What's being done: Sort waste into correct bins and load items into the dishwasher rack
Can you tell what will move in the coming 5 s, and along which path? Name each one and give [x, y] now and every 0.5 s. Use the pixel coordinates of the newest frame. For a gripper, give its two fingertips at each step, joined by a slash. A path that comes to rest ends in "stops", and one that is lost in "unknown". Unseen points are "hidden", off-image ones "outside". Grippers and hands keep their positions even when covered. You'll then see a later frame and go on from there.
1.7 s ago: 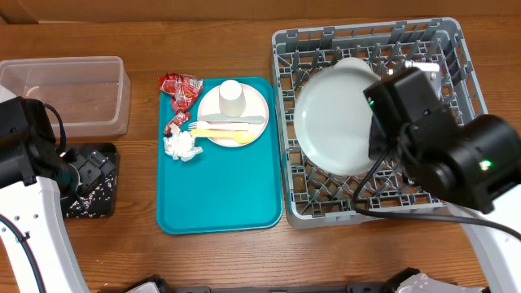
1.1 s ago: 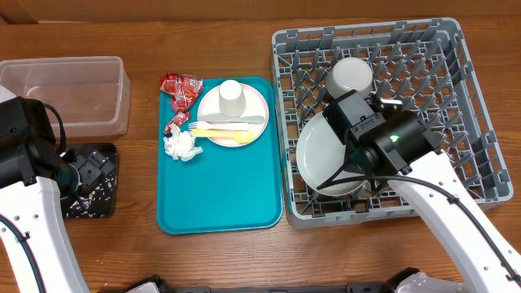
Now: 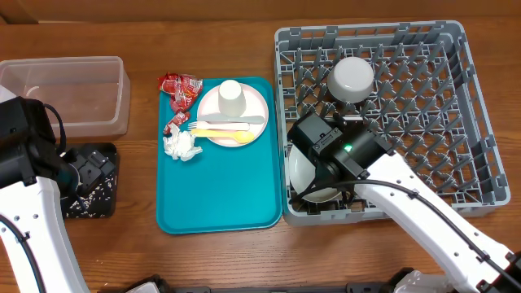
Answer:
large grey plate: [316, 163] [317, 162] [318, 160] [319, 159] [313, 156] [305, 160] [307, 170] stops
robot's left gripper: [66, 213]/[103, 174] [66, 212]/[103, 174] [66, 213]/[103, 174] [66, 212]/[103, 174] [66, 213]/[103, 174] [66, 213]/[103, 174] [66, 213]/[103, 174] [66, 213]/[103, 174] [66, 212]/[103, 174] [65, 211]/[102, 172] [85, 198]/[117, 159]
robot's right gripper: [338, 173]/[360, 173] [318, 164]/[338, 165] [353, 158]/[366, 160] [370, 146]/[370, 146] [350, 156]/[350, 156] [345, 151]/[345, 151] [335, 135]/[346, 137] [331, 132]/[362, 137] [388, 114]/[441, 128] [429, 112]/[475, 137] [418, 116]/[460, 138]

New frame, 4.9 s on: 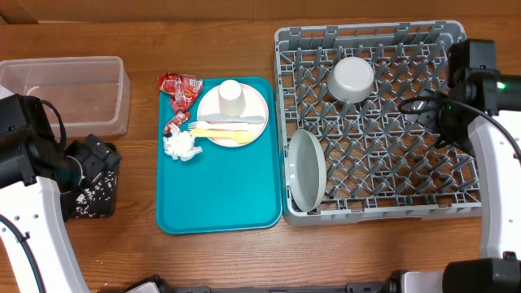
crumpled white napkin: [182, 144] [182, 144] [182, 144] [182, 144] [182, 144] [180, 152] hidden hidden [65, 107] [75, 101] [75, 101]
robot's left gripper: [78, 201]/[111, 162] [111, 187]/[140, 151] [149, 155]/[192, 142] [169, 150]/[203, 150] [181, 156]/[205, 159] [189, 164]/[190, 164] [179, 96]/[179, 96] [100, 62]/[100, 62] [10, 94]/[46, 71] [27, 83]/[63, 54] [141, 42]/[171, 32]

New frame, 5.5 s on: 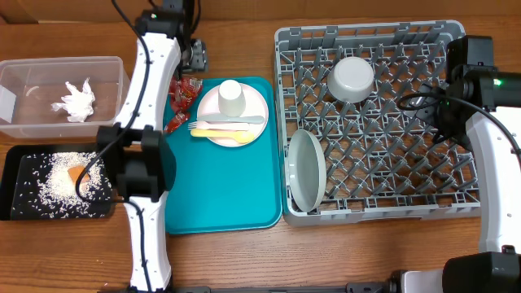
crumpled red wrapper: [181, 90] [181, 90] [181, 90] [181, 91] [180, 92] hidden hidden hidden hidden hidden [41, 96]
robot's left gripper: [170, 68]/[198, 65] [179, 80]/[200, 73] [194, 85]/[212, 73] [195, 88]/[210, 78] [197, 85]/[198, 84] [191, 84]/[191, 84] [146, 42]/[147, 41] [59, 59]/[59, 59] [23, 98]/[25, 96] [18, 111]/[39, 89] [50, 61]/[79, 32]

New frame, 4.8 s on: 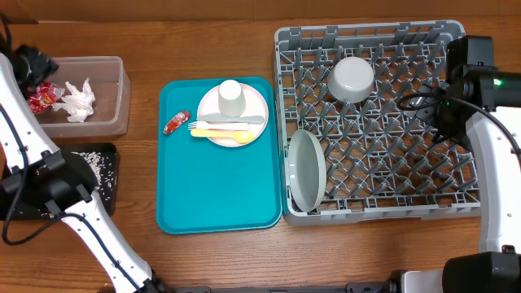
robot's left gripper: [32, 92]/[55, 68] [122, 60]/[162, 45] [126, 75]/[168, 76] [142, 92]/[172, 104] [158, 89]/[181, 108] [166, 103]/[185, 120] [167, 106]/[186, 123] [169, 105]/[184, 120] [179, 107]/[192, 122] [176, 113]/[183, 121] [182, 113]/[182, 113]

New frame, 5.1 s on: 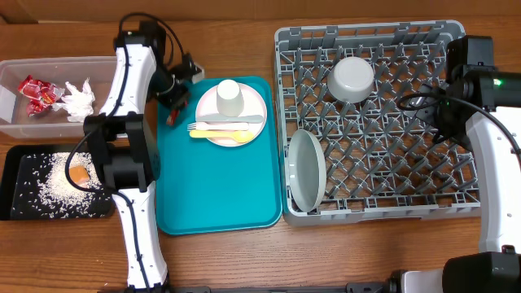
small red sauce packet: [174, 113] [151, 110] [127, 107] [108, 105] stops
robot's left gripper: [183, 105]/[183, 105] [169, 51]/[169, 51] [102, 53]/[105, 53] [61, 69]/[103, 63] [62, 71]/[105, 63] [36, 73]/[90, 62] [64, 137]/[117, 129] [73, 177]/[119, 162] [92, 184]/[132, 167] stops

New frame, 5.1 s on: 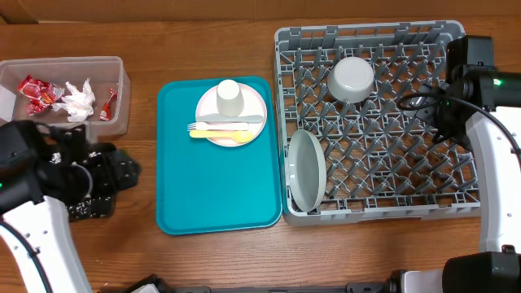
robot's left gripper: [99, 181]/[139, 167] [123, 173]/[165, 169] [99, 180]/[142, 168] stops
robot's right gripper: [417, 114]/[460, 136] [417, 114]/[460, 136] [390, 108]/[426, 133] [342, 78]/[375, 91] [236, 79]/[280, 65] [209, 100]/[247, 88] [212, 93]/[249, 83] [213, 96]/[248, 86] [214, 96]/[246, 87] [215, 101]/[246, 92] [219, 99]/[242, 93]

